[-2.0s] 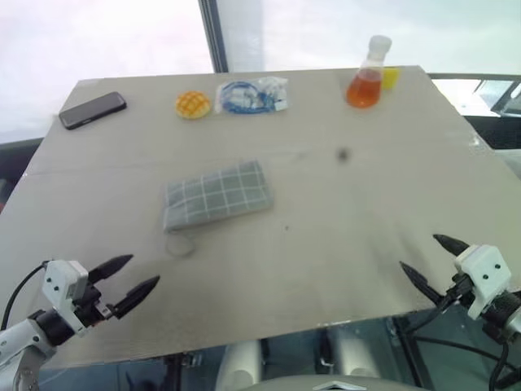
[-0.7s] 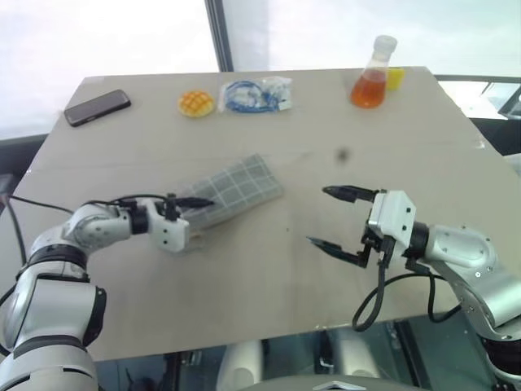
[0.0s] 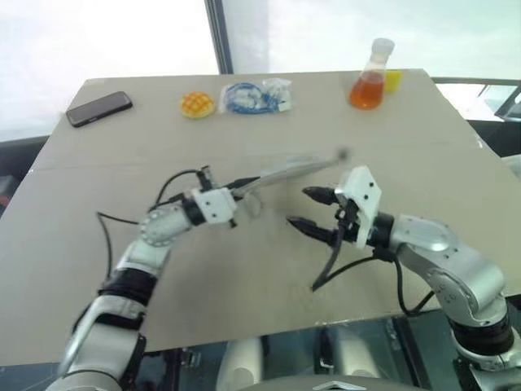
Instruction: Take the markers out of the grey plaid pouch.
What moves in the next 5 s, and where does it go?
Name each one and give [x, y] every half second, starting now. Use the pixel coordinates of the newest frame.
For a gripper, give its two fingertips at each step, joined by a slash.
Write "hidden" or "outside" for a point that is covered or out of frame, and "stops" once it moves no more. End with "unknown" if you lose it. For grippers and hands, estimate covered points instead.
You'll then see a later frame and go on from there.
grey plaid pouch: [289, 170] [304, 160] [303, 169] [302, 171] [299, 177] [292, 184] [293, 189] [295, 194] [296, 199] [299, 206] [295, 207]
left gripper: [261, 177]/[260, 182] [278, 167]/[279, 173] [278, 178]/[279, 184] [274, 182]/[275, 188] [272, 190]/[274, 195] [270, 200]/[271, 205] [267, 200]/[270, 207] [272, 200]/[275, 205] [277, 199]/[281, 204] [280, 209]/[283, 213] [275, 211]/[278, 216]
right gripper: [302, 190]/[286, 218] [285, 185]/[270, 203] [309, 172]/[308, 176] [312, 173]/[311, 177] [331, 169]/[329, 172] [374, 164]/[371, 168] [353, 185]/[348, 192] [330, 189]/[326, 194] [306, 192]/[303, 196] [299, 202]/[297, 206] [291, 205]/[289, 209]

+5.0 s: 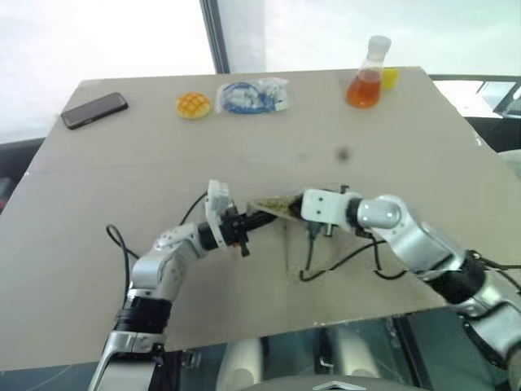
grey plaid pouch: [295, 207] [292, 200] [293, 192] [296, 195] [300, 209] [297, 216] [294, 210] [293, 204] [299, 204] [305, 203] [310, 199]
left gripper: [275, 211]/[278, 216] [272, 214]/[276, 219] [273, 206]/[276, 211] [277, 206]/[281, 211] [284, 215]/[287, 219] [279, 218]/[281, 223] [276, 213]/[280, 218] [274, 201]/[278, 206] [280, 200]/[284, 212] [285, 200]/[288, 220] [285, 198]/[282, 214]
right gripper: [291, 205]/[289, 209] [293, 204]/[292, 208] [292, 195]/[291, 199] [296, 196]/[294, 200] [304, 205]/[303, 211] [292, 211]/[292, 218] [290, 204]/[290, 210] [293, 200]/[292, 203] [298, 202]/[298, 205] [304, 204]/[304, 208] [307, 202]/[307, 206]

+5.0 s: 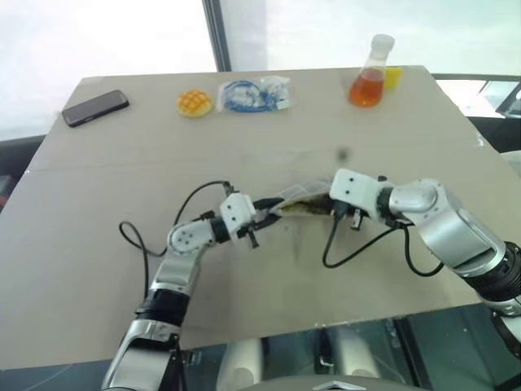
grey plaid pouch: [309, 200] [313, 183] [309, 178] [306, 188] [304, 195] [296, 203] [292, 198] [303, 200] [295, 204] [289, 200] [293, 194]
black marker with red cap: hidden [335, 195] [379, 205] [405, 208] hidden [401, 202] [398, 201] hidden [401, 202] stops
green highlighter: hidden hidden [319, 179] [316, 190] [312, 199] [301, 209] hidden [319, 203] hidden hidden [303, 191]
left gripper: [285, 199]/[282, 215] [278, 192]/[279, 201] [273, 189]/[276, 194] [271, 196]/[274, 200] [272, 204]/[275, 208] [264, 219]/[267, 224] [263, 215]/[266, 220] [271, 212]/[273, 217] [267, 220]/[270, 225] [263, 225]/[266, 230] [264, 201]/[268, 205]
right gripper: [305, 203]/[305, 207] [329, 194]/[328, 199] [375, 201]/[372, 208] [379, 183]/[371, 192] [303, 195]/[301, 200] [286, 204]/[284, 211] [289, 197]/[286, 208] [301, 198]/[300, 207] [291, 195]/[288, 212] [279, 197]/[277, 211] [286, 187]/[284, 194]

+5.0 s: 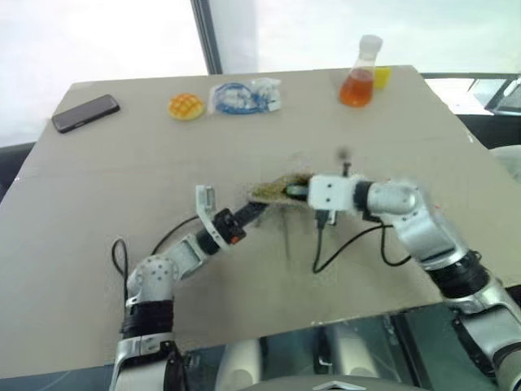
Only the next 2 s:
grey plaid pouch: [293, 193] [287, 182] [265, 162] [254, 156] [224, 152]
green highlighter: [303, 191] [310, 165] [431, 129] [427, 181] [428, 184]
left gripper: [265, 200]/[268, 204] [260, 184]/[263, 188] [241, 173]/[244, 177] [225, 166]/[229, 170] [183, 157]/[186, 163]
right gripper: [287, 187]/[285, 193] [306, 156]/[302, 166] [421, 122]/[421, 132] [403, 175]/[393, 191] [361, 169]/[341, 196]

